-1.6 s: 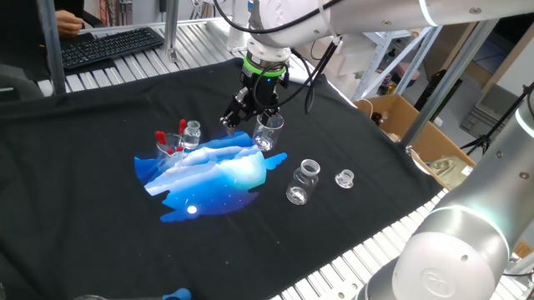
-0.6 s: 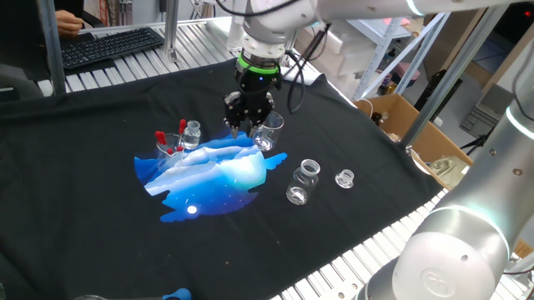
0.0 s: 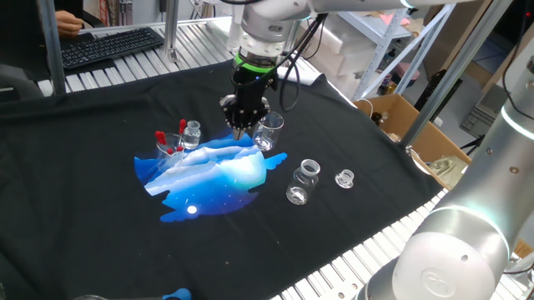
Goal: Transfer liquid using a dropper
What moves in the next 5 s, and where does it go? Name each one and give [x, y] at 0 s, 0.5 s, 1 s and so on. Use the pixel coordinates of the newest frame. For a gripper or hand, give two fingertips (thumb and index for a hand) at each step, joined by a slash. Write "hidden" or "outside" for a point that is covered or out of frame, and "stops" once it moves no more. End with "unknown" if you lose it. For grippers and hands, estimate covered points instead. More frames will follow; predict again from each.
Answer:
gripper: [234, 139]/[234, 139] [223, 139]/[223, 139] [211, 137]/[211, 137] [203, 133]/[203, 133] [197, 131]/[197, 131] [192, 129]/[192, 129] [189, 123]/[189, 123] stops

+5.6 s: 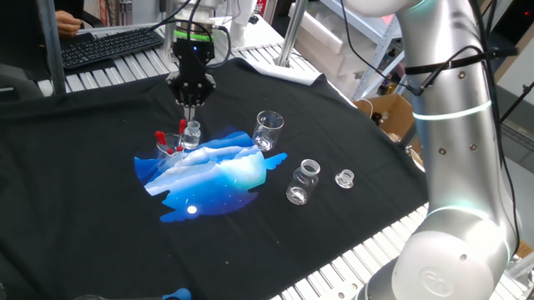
human hand on the left: outside outside outside outside outside [57, 136]/[100, 121] [133, 125]/[148, 121] [95, 81]/[104, 75] [75, 20]/[87, 12] outside outside
gripper: [189, 120]/[189, 120] [189, 121]/[189, 121] [183, 119]/[191, 119] [180, 118]/[188, 119] [178, 119]/[186, 120] [173, 121]/[189, 123] [175, 124]/[190, 126] [179, 128]/[189, 129] [183, 128]/[184, 128] [183, 126]/[184, 126] [185, 122]/[185, 122]

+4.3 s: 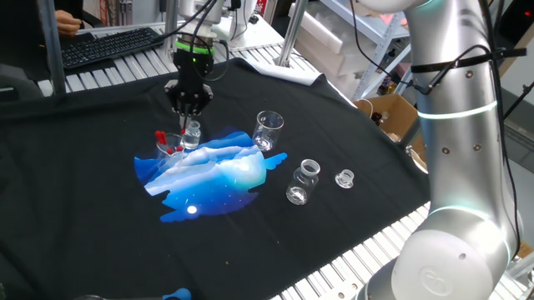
glass dropper with red bulb: [181, 141] [182, 135] [183, 129] [184, 116] [186, 102] [188, 91] [191, 81] [194, 80] [194, 83] [196, 87] [193, 88]
gripper: [184, 127]/[184, 127] [184, 123]/[184, 123] [186, 116]/[187, 116] [187, 101]/[187, 102] [188, 85]/[188, 85] [192, 72]/[193, 73] [194, 63]/[195, 63] [195, 63]/[196, 63] [194, 66]/[195, 66] [196, 72]/[197, 72] [195, 73]/[196, 74]

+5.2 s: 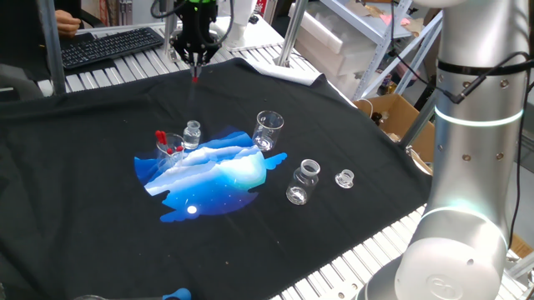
glass dropper with red bulb: [194, 91] [194, 94] [194, 96] [194, 97] [195, 99] [195, 100] [195, 102] [195, 105] [194, 108] [193, 111] [192, 115]
gripper: [195, 75]/[196, 75] [195, 79]/[196, 79] [196, 82]/[197, 82] [196, 83]/[197, 83] [197, 84]/[198, 84] [197, 85]/[197, 85] [198, 88]/[198, 88] [196, 90]/[196, 90] [195, 93]/[195, 93] [195, 97]/[195, 97] [193, 101]/[194, 101]

